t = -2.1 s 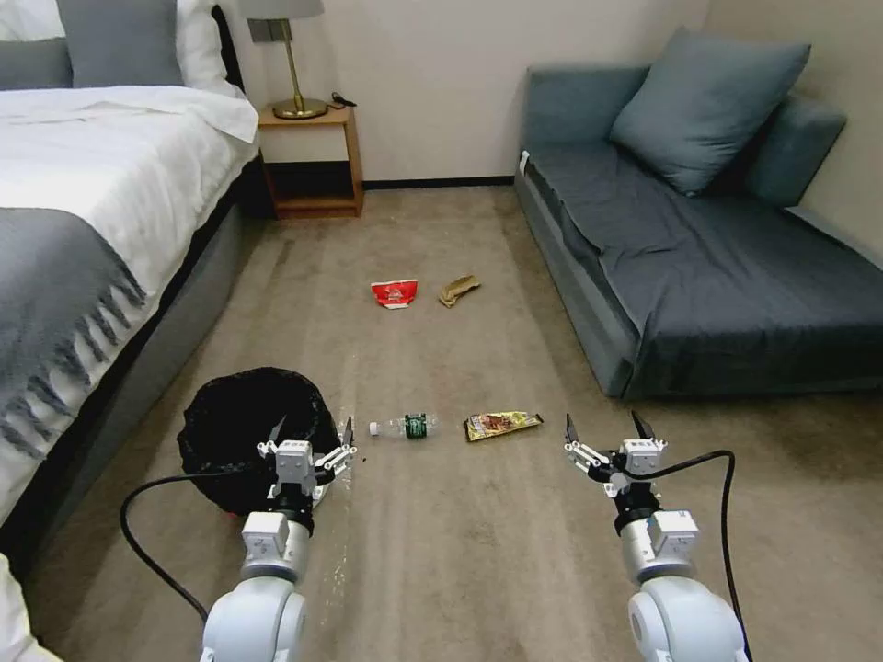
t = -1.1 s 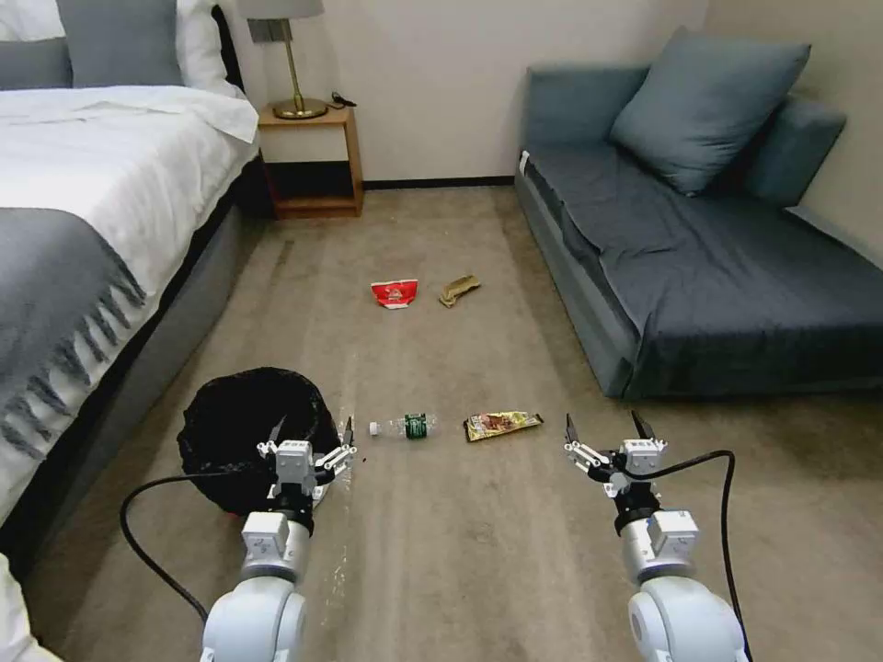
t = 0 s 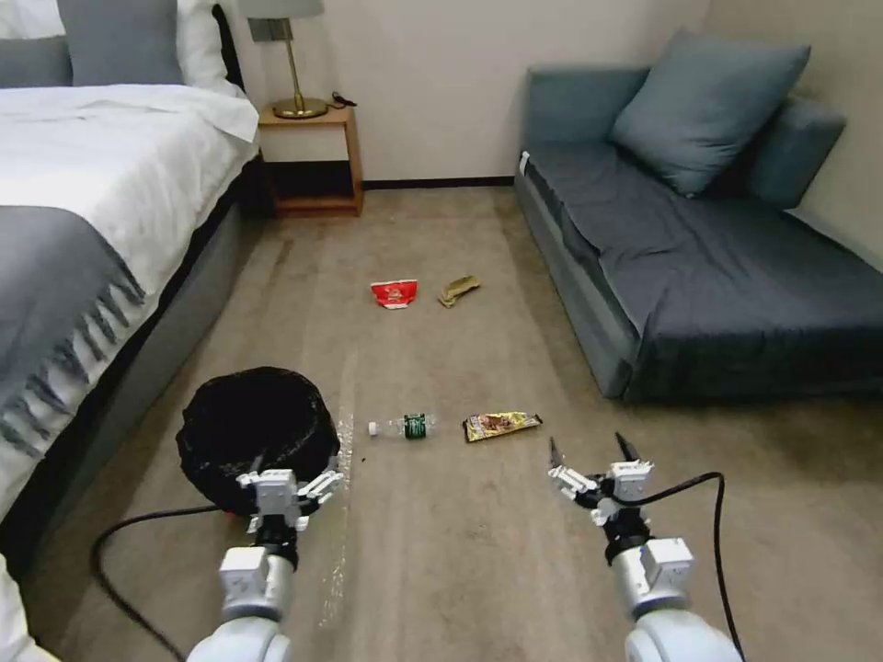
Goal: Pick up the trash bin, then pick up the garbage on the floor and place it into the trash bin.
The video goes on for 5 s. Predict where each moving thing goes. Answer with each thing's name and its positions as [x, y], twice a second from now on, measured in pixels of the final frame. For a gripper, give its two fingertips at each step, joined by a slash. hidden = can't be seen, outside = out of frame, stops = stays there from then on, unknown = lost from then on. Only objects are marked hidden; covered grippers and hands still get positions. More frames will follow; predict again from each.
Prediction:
trash bin with black liner: [259, 445] [259, 445] [259, 445] [259, 445] [259, 445] [259, 445] [258, 445] [249, 453] [222, 462] [189, 469] [194, 467]
clear plastic bottle with green label: [406, 426] [406, 426] [406, 426] [406, 426] [406, 426] [406, 426] [406, 426] [406, 426] [406, 426] [406, 426] [402, 460]
yellow snack wrapper: [501, 425] [501, 425] [501, 425] [501, 425] [501, 425] [501, 425] [501, 425] [501, 425] [501, 425] [501, 425] [505, 458]
robot's left gripper: [274, 443]/[337, 443] [172, 464]/[250, 449] [174, 462]/[248, 449] [102, 481]/[164, 447] [142, 467]/[183, 430] [182, 470]/[216, 442] [199, 472]/[222, 453] [192, 466]/[195, 464] [148, 458]/[153, 455] [105, 464]/[111, 461] [119, 461]/[125, 458]
robot's right gripper: [617, 438]/[552, 443] [532, 497]/[466, 513] [539, 489]/[473, 503] [559, 462]/[490, 475] [564, 443]/[495, 457] [573, 447]/[505, 460] [578, 449]/[510, 462] [573, 451]/[506, 464] [564, 453]/[497, 465] [560, 463]/[495, 474] [560, 463]/[495, 472]

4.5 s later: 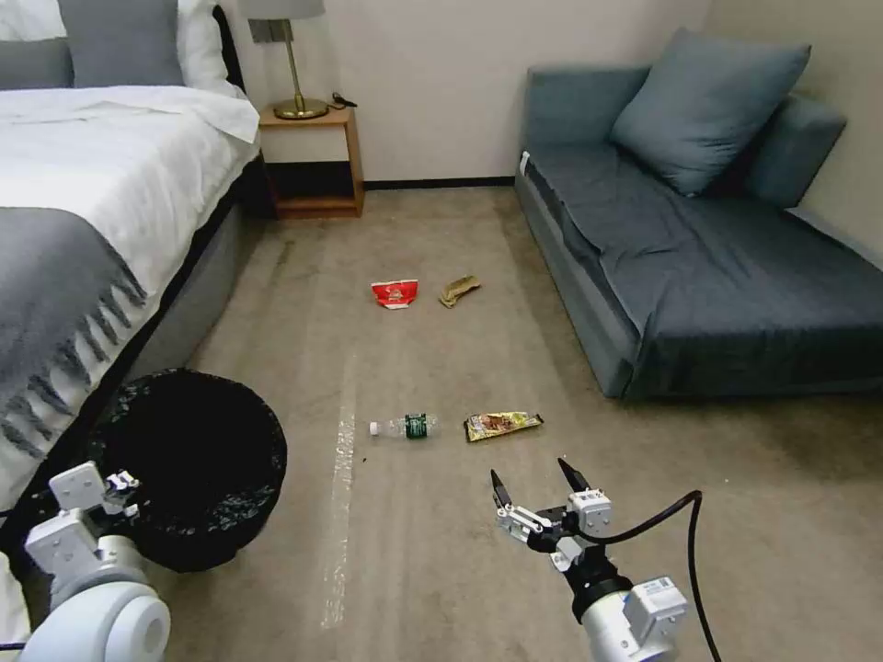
trash bin with black liner: [188, 469] [194, 467] [198, 465] [197, 467] [200, 477] [201, 488] [194, 490] [185, 490] [185, 487] [193, 481] [203, 485]
clear plastic bottle with green label: [406, 426] [402, 463] [398, 499] [396, 536] [396, 541] [396, 541] [396, 541] [396, 542] [399, 538] [405, 528] [390, 472]
yellow snack wrapper: [501, 425] [506, 461] [510, 497] [514, 533] stops
red and white packet: [395, 294] [391, 311] [388, 329] [385, 347] stops
crumpled brown paper: [459, 290] [460, 307] [461, 324] [461, 341] stops
robot's left gripper: [105, 464]/[111, 461] [119, 460]/[125, 457] [122, 455]/[128, 452] [123, 453]/[129, 450] [121, 466]/[127, 463] [125, 476]/[130, 474] [111, 479]/[117, 476] [101, 478]/[107, 476] [101, 477]/[108, 475] [114, 467]/[121, 464] [123, 471]/[130, 468]
robot's right gripper: [560, 463]/[495, 474] [560, 463]/[495, 472] [561, 464]/[496, 473] [543, 470]/[481, 487] [486, 473]/[445, 517] [451, 469]/[425, 514] [420, 479]/[402, 528] [392, 512]/[378, 565] [406, 513]/[393, 561] [414, 519]/[408, 540] [398, 478]/[393, 489]

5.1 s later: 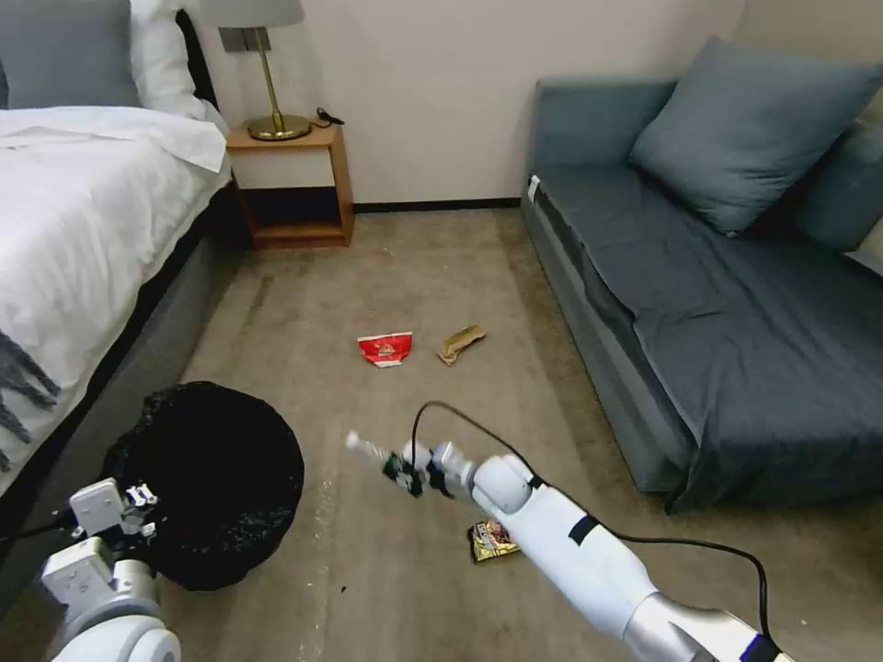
trash bin with black liner: [204, 485] [214, 478] [222, 474] [229, 474] [234, 475] [233, 479] [231, 483] [229, 485] [225, 485] stops
clear plastic bottle with green label: [388, 463] [285, 439] hidden hidden hidden hidden hidden hidden hidden hidden hidden
yellow snack wrapper: [515, 538] [515, 538] [515, 538] [515, 538] [515, 538] [515, 538] [515, 538] [514, 537] [512, 534] [510, 531] [488, 514]
robot's left gripper: [126, 472]/[132, 469] [142, 464]/[148, 462] [165, 451]/[171, 449] [168, 452]/[174, 451] [160, 459]/[166, 457] [163, 467]/[169, 466] [160, 469]/[166, 467] [157, 467]/[163, 466] [152, 467]/[158, 466] stops
robot's right gripper: [392, 461]/[385, 472] [300, 415]/[288, 425] [255, 459]/[241, 469] [293, 442]/[256, 471] [360, 454]/[319, 497] [466, 484]/[444, 534] [524, 497]/[505, 542] [533, 509]/[520, 540] [530, 529]/[527, 535] [528, 533]/[528, 533] [508, 515]/[508, 515]

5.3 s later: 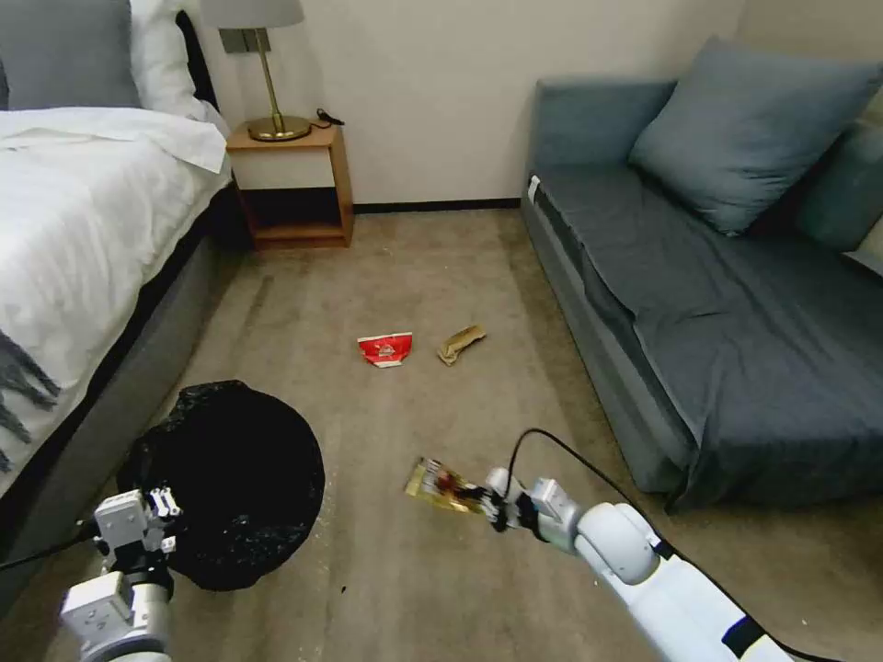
trash bin with black liner: [222, 485] [252, 491] [273, 482] [278, 479] [261, 479] [241, 478] [229, 481] [224, 484] stops
yellow snack wrapper: [455, 491] [323, 448] [311, 440] [290, 458] [277, 487] [264, 497] [253, 500] [249, 502] stops
red and white packet: [385, 349] [385, 349] [385, 349] [385, 349] [385, 349] [385, 349] [385, 349] [384, 353] [383, 359] [382, 365] [380, 385]
crumpled brown paper: [461, 343] [461, 343] [461, 343] [461, 343] [461, 343] [461, 343] [461, 343] [461, 347] [462, 354] [462, 360] [463, 378]
robot's left gripper: [152, 465]/[159, 463] [188, 465]/[194, 464] [205, 457]/[210, 456] [211, 454]/[216, 453] [195, 456]/[201, 455] [164, 458]/[170, 456] [156, 463]/[162, 461] stops
robot's right gripper: [457, 489]/[457, 489] [336, 461]/[336, 461] [328, 447]/[328, 447] [319, 462]/[315, 465] [349, 438]/[318, 461] [444, 413]/[399, 438] [476, 417]/[439, 432] [477, 403]/[434, 420] stops

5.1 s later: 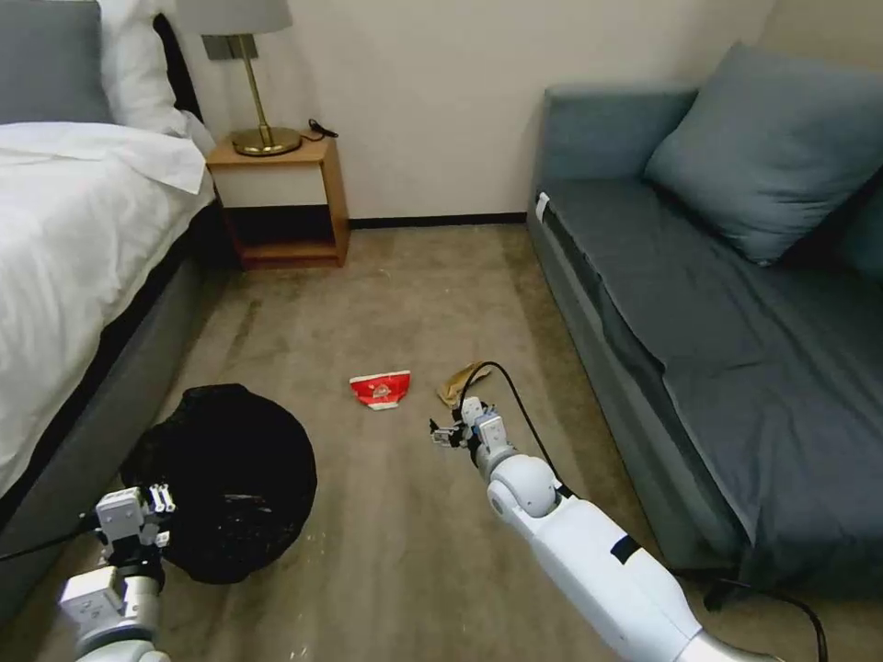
trash bin with black liner: [219, 484] [223, 481] [226, 482] [222, 483] [217, 483] [212, 483] [215, 487] [220, 492] [221, 497] [216, 502] [211, 507]
yellow snack wrapper: [244, 502] [248, 501] [251, 502] [247, 504] [242, 504] [239, 505] [242, 509] [248, 514] [250, 518] [247, 522] [243, 525]
red and white packet: [379, 389] [377, 418] [374, 447] [369, 488] [363, 529] [360, 550] [360, 549] [359, 552] [354, 535] [341, 485] [318, 436]
crumpled brown paper: [464, 382] [466, 410] [467, 439] [469, 479] [472, 517] [475, 534] stops
robot's left gripper: [153, 462]/[158, 460] [156, 458]/[162, 457] [157, 460]/[163, 458] [156, 460]/[162, 459] [151, 460]/[157, 459] [144, 459]/[150, 458] [147, 462]/[153, 461] [147, 469]/[153, 468] [150, 479]/[156, 478] [137, 493]/[143, 491] [133, 493]/[140, 491]
robot's right gripper: [473, 402]/[431, 420] [477, 403]/[434, 422] [466, 401]/[423, 421] [457, 402]/[415, 424] [439, 421]/[398, 445] [399, 491]/[366, 533] [371, 488]/[345, 537] [363, 517]/[346, 564] [365, 545]/[359, 565] [351, 510]/[351, 511] [317, 427]/[317, 427]

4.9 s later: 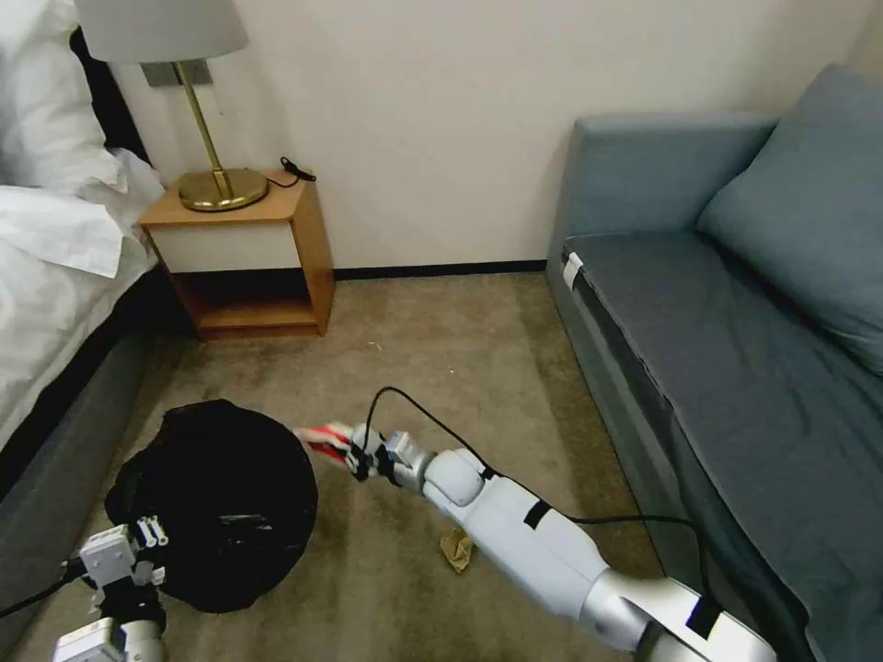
yellow snack wrapper: [244, 524] [241, 527] [243, 527] hidden hidden [255, 495] [253, 495] stops
red and white packet: [331, 445] [277, 397] [253, 370] [201, 463] [223, 494] [241, 516] [239, 516] stops
robot's right gripper: [329, 439]/[329, 439] [276, 400]/[276, 401] [246, 365]/[246, 365] [210, 465]/[210, 466] [232, 472]/[217, 490] [309, 443]/[271, 493] [428, 475]/[400, 526] [481, 482]/[458, 527] [494, 493]/[470, 534] [488, 508]/[470, 538] [481, 517]/[476, 525]

